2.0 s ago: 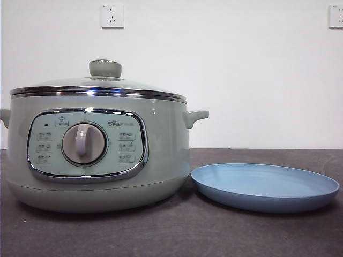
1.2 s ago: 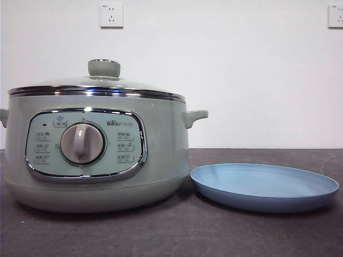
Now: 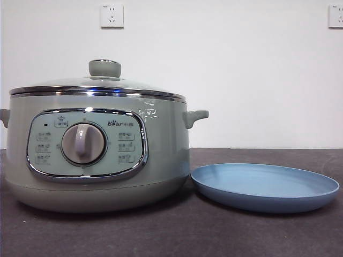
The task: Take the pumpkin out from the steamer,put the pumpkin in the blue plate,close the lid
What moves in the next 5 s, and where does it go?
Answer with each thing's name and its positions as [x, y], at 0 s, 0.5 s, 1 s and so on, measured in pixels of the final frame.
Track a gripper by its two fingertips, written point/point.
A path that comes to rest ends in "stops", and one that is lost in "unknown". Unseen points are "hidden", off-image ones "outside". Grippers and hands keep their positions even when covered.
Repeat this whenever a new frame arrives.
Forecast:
glass steamer lid with knob: [99, 87] [99, 87] [99, 87] [99, 87] [99, 87] [99, 87] [99, 87] [94, 50] [90, 10] hidden hidden
left gripper: outside outside [51, 15]/[83, 0] [78, 41]/[113, 14] [91, 77]/[129, 69] [95, 77]/[125, 76] [96, 77]/[125, 76] [94, 66]/[124, 64] outside outside outside
right gripper: outside [316, 0]/[324, 3] [322, 0]/[331, 14] [326, 0]/[336, 21] [327, 0]/[338, 24] [327, 0]/[338, 24] [327, 0]/[338, 24] [301, 0]/[317, 24] [223, 7]/[253, 32] [125, 24]/[170, 53] [84, 94]/[131, 104]

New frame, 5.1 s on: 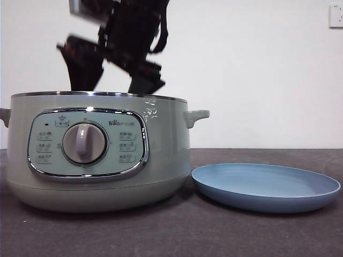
glass steamer lid with knob: hidden hidden hidden hidden hidden hidden hidden [65, 10] [90, 52] [97, 77] [99, 85]
small orange pumpkin: hidden hidden [187, 35] [259, 42] [270, 125] [268, 161] [268, 173] stops
left gripper: outside outside outside outside outside outside outside outside [88, 35]/[117, 35] [95, 65]/[125, 64] [97, 76]/[127, 74]
right gripper: [79, 111]/[125, 116] [95, 116]/[139, 118] [160, 38]/[206, 39] [229, 43]/[281, 42] [240, 133]/[292, 124] [237, 168]/[289, 161] [237, 159]/[291, 157] [245, 68]/[296, 79] [255, 35]/[305, 49] stops

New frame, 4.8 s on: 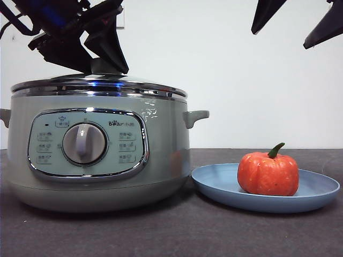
left gripper: [97, 75]/[127, 73] [96, 77]/[126, 76] [91, 78]/[128, 80] [66, 34]/[98, 34] [51, 9]/[70, 0] [32, 42]/[34, 0] [2, 91]/[0, 21] outside outside outside outside
right gripper: [254, 34]/[305, 49] [254, 34]/[305, 49] [254, 34]/[305, 49] outside [271, 0]/[305, 14] [277, 0]/[284, 24] [340, 18]/[296, 84] [334, 18]/[313, 110] [334, 54]/[342, 128] stops

